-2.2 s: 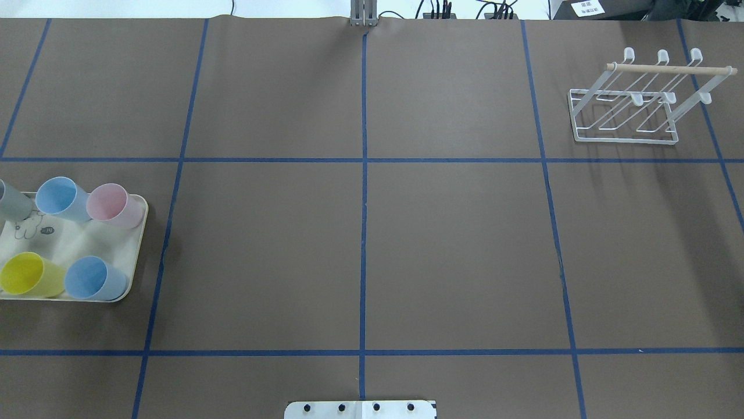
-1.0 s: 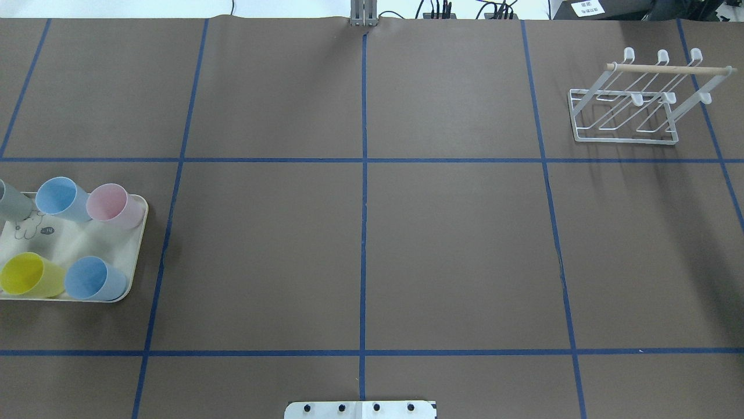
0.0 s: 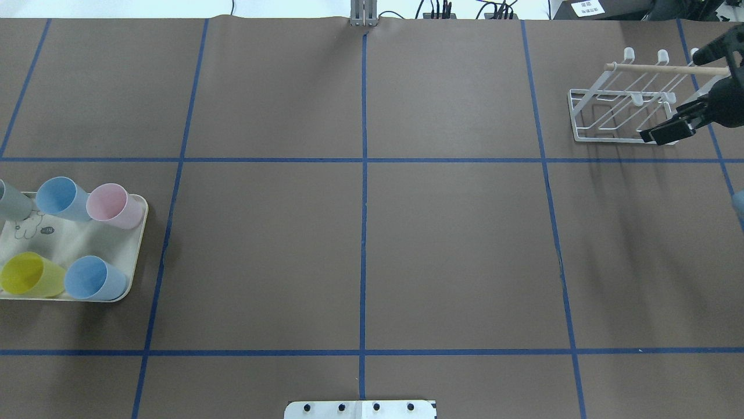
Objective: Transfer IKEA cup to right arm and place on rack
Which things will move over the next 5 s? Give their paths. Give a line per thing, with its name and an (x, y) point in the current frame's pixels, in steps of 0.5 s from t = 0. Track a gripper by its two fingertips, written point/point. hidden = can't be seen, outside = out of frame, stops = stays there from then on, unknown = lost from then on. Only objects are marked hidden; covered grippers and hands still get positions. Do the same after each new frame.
grey cup: (12, 203) (12, 203) (12, 202) (13, 198) (11, 190) (8, 153) (4, 96) (53, 26) (139, 20) (204, 37) (236, 49)
robot's left gripper: outside outside outside outside outside outside outside (6, 15)/(6, 14) (108, 26)/(109, 25) (170, 35)/(171, 34) (208, 53)/(209, 52)
robot's right gripper: (645, 136)/(679, 113) (607, 141)/(640, 116) (599, 146)/(630, 121) (597, 147)/(628, 122) (584, 137)/(615, 111) (560, 124)/(590, 96) (496, 107)/(523, 74) (440, 100)/(467, 64) (397, 110)/(422, 70) (344, 131)/(370, 86) (299, 138)/(328, 93)

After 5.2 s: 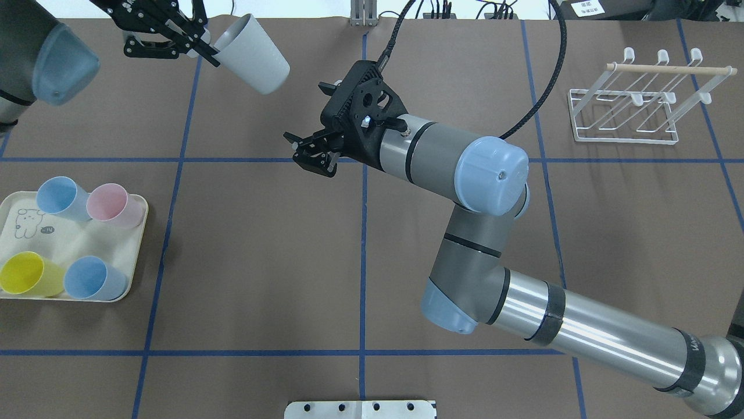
grey cup: (252, 55) (261, 66) (270, 77) (276, 86) (278, 88) (279, 88) (280, 90) stops
robot's left gripper: (220, 62)/(221, 61) (230, 73)/(231, 72) (239, 85)/(240, 84) (245, 93)/(246, 92) (247, 95)/(248, 94) stops
robot's right gripper: (287, 136)/(319, 90) (273, 132)/(308, 86) (275, 127)/(311, 81) (278, 126)/(310, 79) (278, 123)/(308, 79) (278, 121)/(307, 78) (279, 123)/(307, 82) (279, 127)/(307, 86) (274, 132)/(302, 90) (272, 132)/(300, 92) (277, 131)/(302, 97)

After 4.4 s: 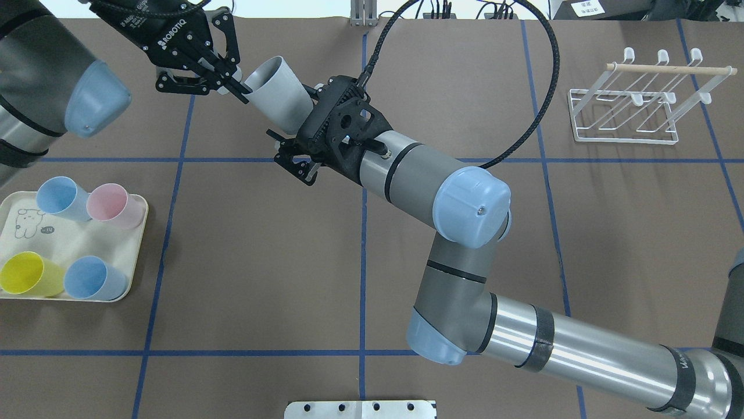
grey cup: (280, 95) (281, 95) (283, 93) (284, 95) (323, 73) (363, 50) (437, 37) (554, 37) (636, 46) (685, 61) (704, 70)
robot's left gripper: (249, 98)/(251, 97) (250, 98)/(251, 97) (249, 99)/(251, 97) (230, 111)/(263, 78) (211, 98)/(255, 53) (196, 64)/(236, 25) (139, 59)/(179, 35) (92, 63)/(133, 46) (89, 68)/(130, 51) stops
robot's right gripper: (271, 133)/(299, 92) (276, 131)/(302, 97) (278, 129)/(303, 95) (281, 130)/(307, 97) (302, 125)/(326, 93) (358, 95)/(383, 62) (444, 77)/(467, 42) (573, 64)/(588, 23) (712, 55)/(707, 13) outside/(736, 19) outside/(716, 48)

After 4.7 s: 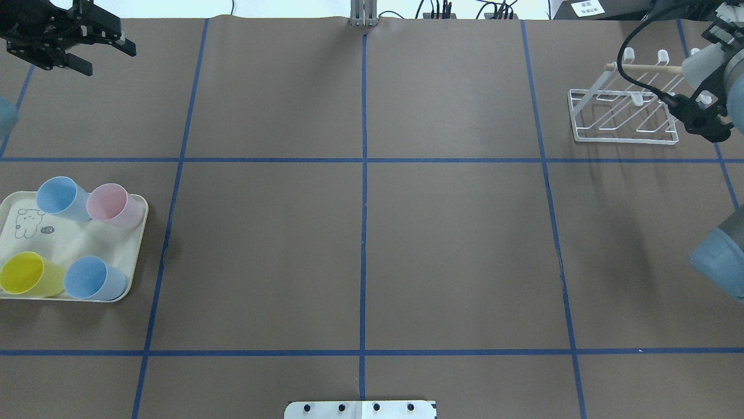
grey cup: (704, 68) (704, 71) (703, 75) (701, 78) (698, 77) (693, 77) (690, 80) (686, 82) (680, 88) hidden hidden
robot's right gripper: outside/(728, 32) outside/(709, 54) (725, 79)/(690, 63) (721, 80)/(686, 64) (715, 79)/(680, 64) (711, 79)/(678, 64) (705, 83)/(673, 69) (703, 82)/(671, 68) (702, 81)/(670, 67) (705, 83)/(664, 65) (696, 74)/(656, 53)

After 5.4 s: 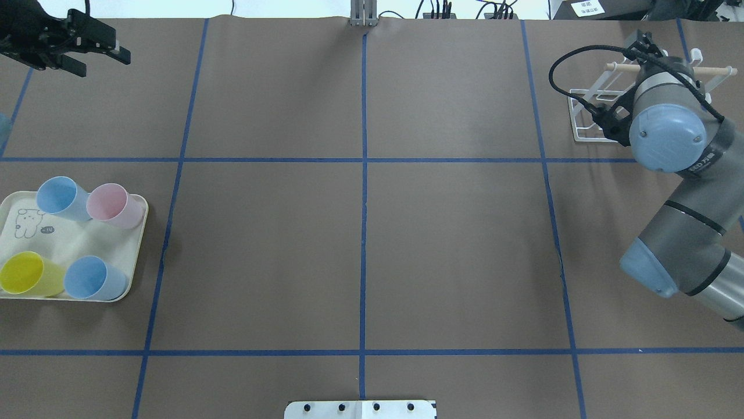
light blue cup: (64, 199) (64, 199) (64, 199) (64, 199) (64, 199) (64, 199) (68, 201) (50, 176) (53, 113) (105, 41) (168, 12)
robot's left gripper: (83, 70)/(124, 60) (14, 84)/(58, 89) outside/(15, 132) outside/(11, 161) outside/(46, 186) (22, 184)/(56, 188) (56, 202)/(57, 202) (26, 178)/(27, 178) (19, 111)/(20, 111) (78, 47)/(79, 46) (141, 17)/(141, 16)
robot's right gripper: (678, 68)/(644, 39) (624, 95)/(623, 49) (548, 107)/(580, 63) (487, 105)/(529, 79) (464, 110)/(508, 86) (459, 115)/(503, 91) (459, 116)/(502, 91) (455, 118)/(498, 93) (442, 110)/(483, 83) (406, 94)/(445, 61) (340, 91)/(376, 54)

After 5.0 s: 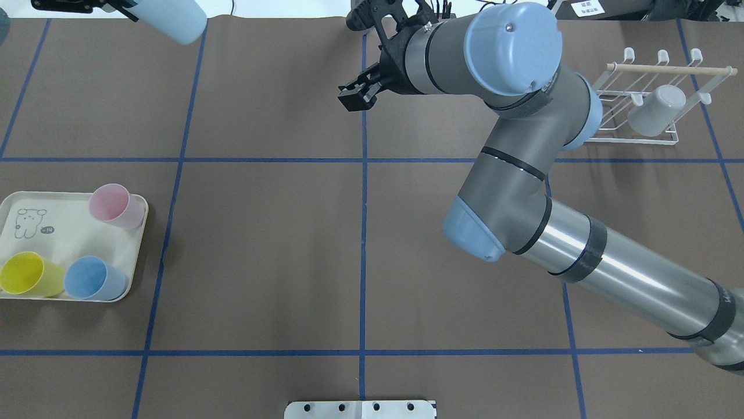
light blue cup: (166, 12) (206, 15) (234, 32) (252, 46) (262, 55) (274, 64) (278, 66) (281, 68) (282, 68) (285, 68) (289, 71)
robot's left gripper: (137, 17)/(138, 16) (178, 22)/(179, 21) (211, 48)/(212, 46) (223, 60)/(224, 59) (233, 67)/(234, 66) (246, 77)/(247, 76) (251, 80)/(252, 79) (254, 82)/(255, 81) (255, 82)/(256, 81) (256, 82)/(257, 80) (251, 86)/(270, 67)
robot's right gripper: (343, 91)/(379, 54) (301, 109)/(335, 67) (281, 110)/(318, 67) (274, 112)/(313, 69) (273, 112)/(309, 66) (270, 111)/(306, 63) (272, 104)/(304, 61) (274, 103)/(304, 62) (275, 102)/(303, 65) stops

